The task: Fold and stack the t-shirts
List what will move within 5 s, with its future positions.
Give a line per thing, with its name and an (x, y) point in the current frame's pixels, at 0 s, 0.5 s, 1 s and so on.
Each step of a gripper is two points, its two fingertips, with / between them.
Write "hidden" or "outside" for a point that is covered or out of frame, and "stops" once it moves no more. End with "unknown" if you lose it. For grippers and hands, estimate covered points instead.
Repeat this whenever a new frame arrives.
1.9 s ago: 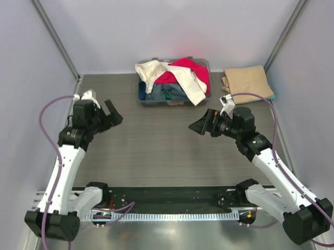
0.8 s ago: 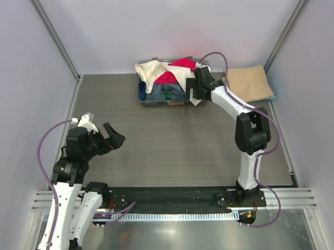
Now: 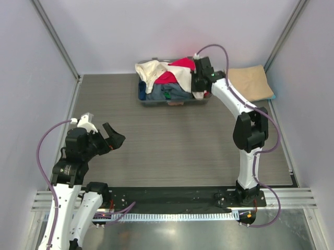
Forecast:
cream t-shirt: (171, 76) (173, 90) (183, 165) (187, 196) stops
clear plastic bin of clothes: (174, 82) (174, 82) (174, 82) (174, 82) (174, 82) (170, 85) (145, 94) (106, 101) (92, 95) (96, 92) (97, 91)
robot's left gripper: (109, 142)/(124, 136) (109, 142)/(124, 136) (108, 142)/(124, 135) (116, 116)/(132, 108) (134, 90)/(143, 86) (137, 98)/(137, 98) (121, 109)/(121, 108) (77, 131)/(77, 130) (86, 121)/(86, 120) (96, 122)/(94, 106) (82, 116)/(88, 99)
robot's right gripper: (193, 89)/(193, 89) (239, 36)/(239, 36) (211, 128)/(231, 129) (205, 131)/(223, 132) (200, 137)/(218, 137) (200, 138)/(217, 138) (198, 140)/(215, 141) (197, 144)/(213, 145) (195, 145)/(211, 146) (195, 147)/(211, 147) (199, 138)/(216, 139)

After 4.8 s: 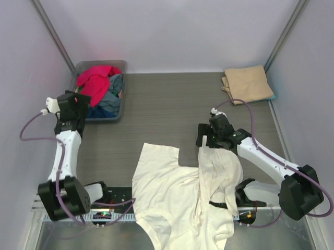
cream t-shirt: (187, 196) (187, 196) (187, 196) (186, 194) (173, 179) (168, 172) (171, 173) (171, 172) (181, 112) (199, 87) (207, 110)
robot's left gripper: (84, 115)/(87, 97) (117, 132)/(129, 123) (139, 149)/(152, 144) (150, 145)/(150, 145) (123, 117)/(123, 117) (122, 125)/(122, 125) (122, 128)/(122, 128) (123, 129)/(123, 129) (134, 74)/(134, 74) (117, 91)/(117, 91) (124, 134)/(137, 131)
robot's right gripper: (197, 143)/(214, 144) (204, 127)/(221, 130) (204, 128)/(213, 129) (206, 131)/(206, 131) (223, 115)/(227, 113) (215, 131)/(231, 139) (202, 125)/(218, 131) (202, 139)/(205, 140) (210, 81)/(210, 81) (227, 103)/(244, 110) (222, 117)/(238, 125)

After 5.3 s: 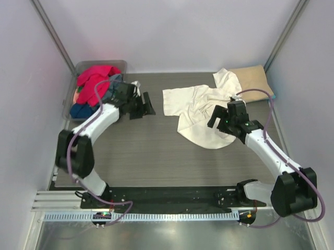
cream t-shirt: (207, 110) (207, 110) (205, 110) (202, 112) (199, 113) (198, 110) (186, 100) (162, 128) (180, 148) (176, 154) (175, 153)
robot's left gripper: (143, 116)/(155, 113) (161, 96)/(169, 93) (173, 97)/(173, 97) (150, 100)/(150, 100) (152, 119)/(152, 119) (150, 117)/(150, 117) (124, 66)/(124, 66) (61, 101)/(61, 101) (93, 72)/(93, 72) (145, 81)/(154, 77) (141, 97)/(153, 93)
robot's right gripper: (209, 123)/(225, 129) (202, 122)/(218, 125) (202, 122)/(218, 125) (206, 118)/(219, 120) (208, 114)/(216, 116) (213, 114)/(213, 114) (242, 81)/(242, 81) (309, 104)/(309, 104) (298, 90)/(298, 90) (235, 104)/(250, 108) (221, 98)/(237, 103)

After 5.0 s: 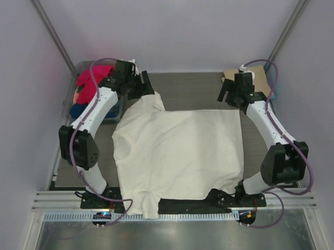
cream t-shirt: (175, 153) (175, 153) (175, 153) (175, 153) (175, 152) (176, 152) (178, 143) (180, 139) stops
robot's left gripper: (141, 97)/(154, 93) (149, 114)/(158, 111) (154, 107)/(158, 105) (165, 98)/(166, 98) (163, 116)/(172, 115) (146, 123)/(152, 121) (154, 93)/(161, 91) (118, 113)/(134, 109) (114, 154)/(130, 148) (127, 154)/(139, 145) (137, 188)/(155, 186)
robot's right gripper: (220, 98)/(237, 103) (205, 113)/(220, 115) (205, 110)/(220, 112) (205, 110)/(220, 112) (206, 115)/(221, 118) (206, 121)/(221, 124) (208, 105)/(222, 108) (203, 107)/(220, 109) (213, 128)/(231, 132) (211, 129)/(228, 134) (213, 131)/(230, 135)

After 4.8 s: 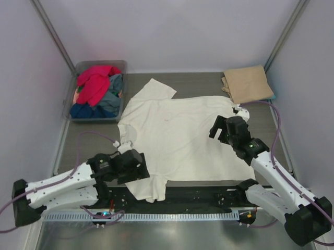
cream t-shirt: (180, 139) (180, 139) (180, 139) (180, 138) (179, 138) (176, 135) (172, 132) (172, 132) (172, 132) (176, 130) (179, 132)
robot's left gripper: (132, 179)/(149, 175) (144, 197)/(159, 196) (152, 197)/(153, 197) (148, 181)/(148, 181) (152, 181)/(152, 181) (153, 179)/(153, 179) (150, 177)/(150, 177) (150, 178)/(150, 178) (149, 179)/(149, 179) (143, 173)/(143, 173) (133, 172)/(133, 172)
robot's right gripper: (211, 130)/(228, 135) (214, 132)/(230, 136) (214, 132)/(231, 138) (211, 154)/(229, 161) (227, 154)/(242, 166) (210, 149)/(225, 158) (212, 127)/(226, 137) (229, 147)/(238, 157) (233, 145)/(233, 145) (240, 137)/(240, 137) (248, 154)/(248, 154)

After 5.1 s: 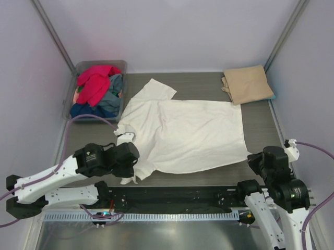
cream t-shirt: (179, 133) (180, 130) (180, 127) (180, 125) (180, 125) (180, 125) (180, 125) (182, 123) (181, 129) (180, 134) (180, 134)
robot's left gripper: (134, 173)/(134, 173) (145, 147)/(145, 147) (145, 132)/(145, 132) (145, 118)/(147, 118) (122, 126)/(135, 124) (122, 160)/(135, 152) (125, 156)/(134, 149) (123, 140)/(123, 140) (122, 152)/(123, 151) (116, 155)/(123, 148) (148, 139)/(152, 137)
robot's right gripper: (248, 155)/(248, 155) (240, 138)/(240, 138) (243, 131)/(243, 131) (243, 129)/(243, 130) (241, 120)/(253, 133) (232, 147)/(241, 161) (238, 154)/(239, 155) (249, 152)/(249, 152) (249, 147)/(251, 153) (247, 132)/(255, 147) (238, 119)/(250, 132)

